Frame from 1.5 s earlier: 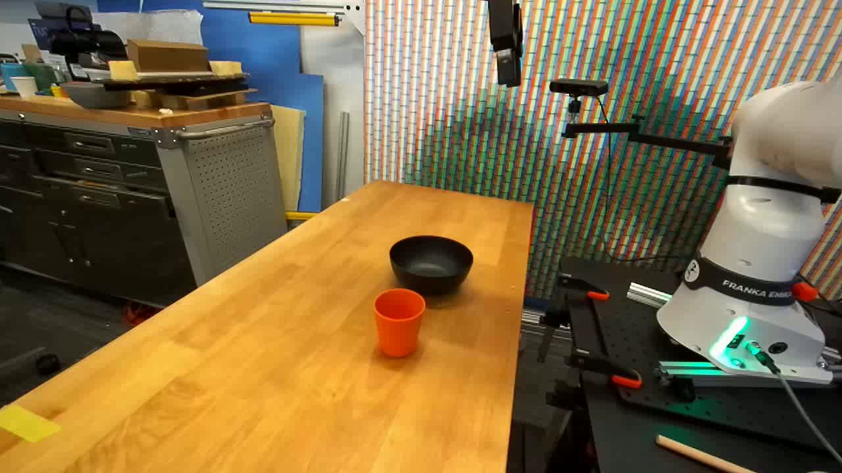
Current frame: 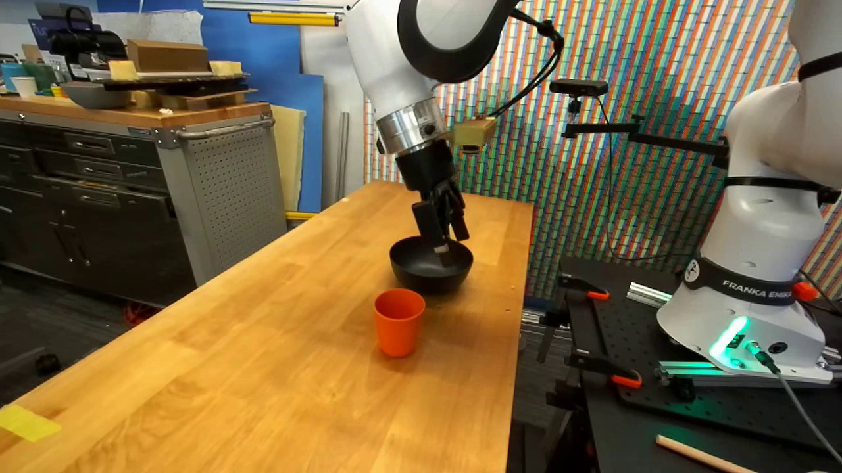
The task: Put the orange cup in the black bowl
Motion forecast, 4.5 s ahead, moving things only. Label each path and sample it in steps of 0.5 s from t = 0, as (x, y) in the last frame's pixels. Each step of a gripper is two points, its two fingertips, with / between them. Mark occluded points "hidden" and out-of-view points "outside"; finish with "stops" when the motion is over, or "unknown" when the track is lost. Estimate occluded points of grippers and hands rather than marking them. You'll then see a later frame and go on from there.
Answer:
orange cup: (399, 322) (399, 322) (399, 322) (400, 319) (413, 296) (434, 264) (454, 231) (440, 251) (436, 260) (443, 261)
gripper: (463, 239)/(452, 263) (441, 271)/(426, 300) (428, 285)/(411, 313) (416, 296)/(410, 305) (405, 267)/(404, 269) (435, 185)/(433, 186) (470, 216)/(468, 217) (457, 241)/(455, 242) (448, 232)/(434, 239) (465, 154)/(444, 173)

